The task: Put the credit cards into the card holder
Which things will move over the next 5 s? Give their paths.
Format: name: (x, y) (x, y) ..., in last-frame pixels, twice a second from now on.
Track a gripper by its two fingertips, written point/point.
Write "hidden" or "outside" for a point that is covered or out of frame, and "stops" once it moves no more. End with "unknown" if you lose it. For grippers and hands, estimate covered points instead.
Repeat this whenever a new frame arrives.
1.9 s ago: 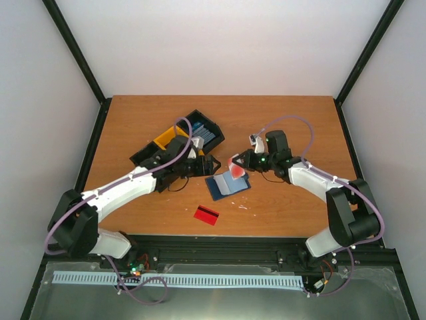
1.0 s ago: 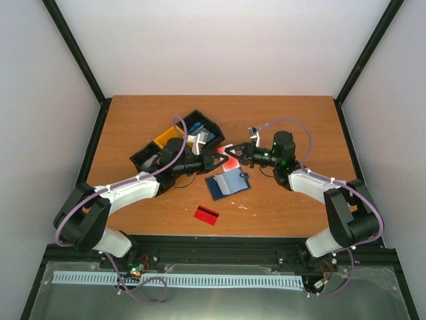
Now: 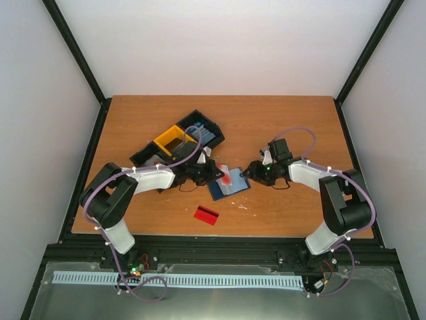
blue card holder: (228, 185) (224, 185) (224, 184) (224, 184) (224, 183) (223, 184) (222, 184) (222, 184) (222, 184) (217, 183) (214, 183)
red and white credit card: (224, 175) (218, 184) stops
robot's left gripper: (223, 175)/(224, 175) (217, 186)/(217, 186) (218, 185)/(218, 185) (216, 178)/(217, 178) (218, 182)/(219, 182) (218, 184)/(219, 184) (216, 184)/(217, 184) (217, 184)/(217, 184) (219, 183)/(219, 183) (215, 182)/(221, 177) (209, 183)/(219, 177)
robot's right gripper: (243, 174)/(253, 179) (240, 182)/(246, 185) (238, 183)/(244, 185) (239, 180)/(248, 181) (236, 181)/(244, 182) (235, 181)/(243, 182) (235, 181)/(242, 182) (234, 181)/(241, 182) stops

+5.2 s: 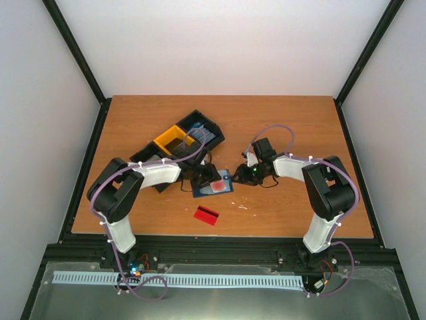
robot's left gripper: (211, 184)/(221, 178) (215, 176)/(227, 173) (210, 176)/(220, 174) (211, 174)/(221, 172) (212, 174)/(222, 172) (216, 173)/(227, 172) (200, 166)/(215, 164) (194, 178)/(205, 177) (199, 184)/(200, 184) stops
robot's right gripper: (232, 181)/(238, 182) (232, 181)/(238, 182) (232, 181)/(238, 182) (232, 180)/(237, 182) (232, 180)/(237, 181) (232, 180)/(237, 181) (237, 173)/(245, 175) (220, 175)/(226, 175) (223, 182)/(229, 182) (223, 184)/(230, 185) (220, 181)/(228, 182)

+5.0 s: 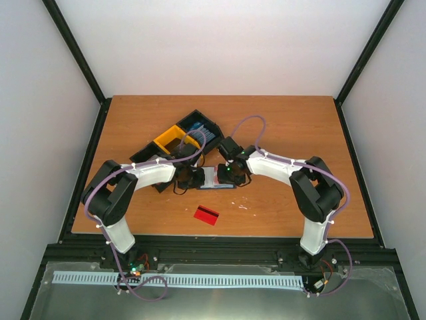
red and white credit card: (221, 176) (218, 176) (216, 177) (218, 177) (222, 177) (223, 177) (221, 176) (216, 176) (211, 177) stops
robot's right gripper: (219, 181)/(227, 182) (214, 177)/(223, 179) (212, 176)/(222, 178) (216, 174)/(225, 177) (218, 172)/(227, 175) (221, 177)/(230, 179) (221, 180)/(230, 183) (214, 177)/(222, 180) (216, 176)/(218, 177) (218, 177)/(221, 177) (212, 177)/(216, 178)

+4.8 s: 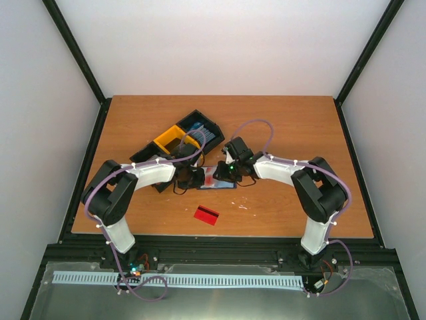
red and white credit card: (210, 177) (212, 176) (222, 175) (227, 175) (225, 176) (221, 176) (216, 176) stops
robot's left gripper: (201, 185)/(201, 185) (204, 184)/(204, 184) (204, 184)/(204, 184) (206, 183)/(207, 183) (207, 183)/(207, 183) (206, 183)/(208, 183) (200, 182)/(203, 182) (186, 172)/(195, 169) (170, 168)/(185, 163) (146, 159)/(159, 154) (148, 159)/(160, 155)
robot's right gripper: (214, 176)/(218, 177) (210, 179)/(214, 180) (221, 178)/(222, 178) (227, 178)/(228, 178) (224, 176)/(230, 177) (217, 175)/(224, 176) (209, 174)/(218, 176) (211, 168)/(220, 170) (209, 176)/(220, 174) stops

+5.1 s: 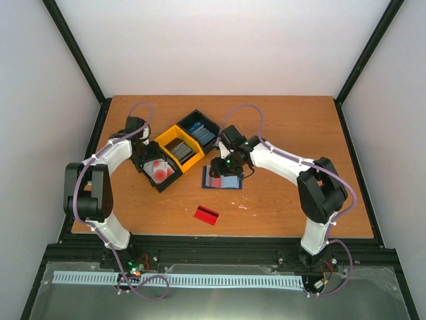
red and white credit card: (158, 167) (158, 168) (157, 169) (157, 169) (158, 170) (160, 171) (161, 171) (162, 172) (164, 173) (167, 160) (170, 147)
robot's left gripper: (148, 159)/(161, 155) (154, 164)/(163, 161) (157, 164)/(164, 162) (159, 167)/(166, 165) (160, 169)/(167, 167) (164, 169)/(168, 168) (170, 170)/(172, 169) (171, 172)/(175, 171) (172, 174)/(173, 173) (166, 161)/(166, 161) (167, 146)/(167, 146)
robot's right gripper: (210, 175)/(222, 174) (210, 174)/(222, 173) (210, 175)/(222, 173) (210, 176)/(222, 174) (210, 176)/(222, 175) (211, 176)/(222, 175) (211, 176)/(222, 175) (211, 176)/(222, 175) (211, 177)/(223, 176) (203, 170)/(216, 169) (173, 150)/(184, 153)

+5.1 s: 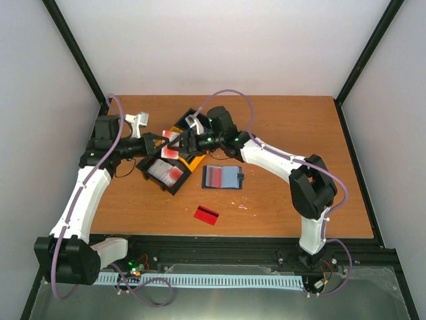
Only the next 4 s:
red and white credit card: (170, 145) (174, 138) (177, 137) (178, 139) (179, 141) (178, 142) (181, 152) (185, 178) (188, 207)
red and white credit card: (170, 145) (174, 138) (177, 136) (178, 138) (179, 141) (177, 142) (174, 143) (172, 146) (171, 150)
robot's left gripper: (168, 141)/(169, 141) (167, 137)/(168, 136) (167, 138)/(167, 138) (168, 142)/(169, 142) (169, 144)/(169, 144) (171, 146)/(171, 146) (169, 146)/(169, 146) (167, 150)/(167, 150) (165, 153)/(165, 153)
robot's right gripper: (168, 147)/(177, 150) (173, 142)/(173, 143) (177, 138)/(177, 139) (179, 142)/(179, 143) (180, 144)/(180, 145) (179, 145)/(179, 145) (176, 145)/(176, 145) (174, 148)/(174, 148) (177, 148)/(179, 151)

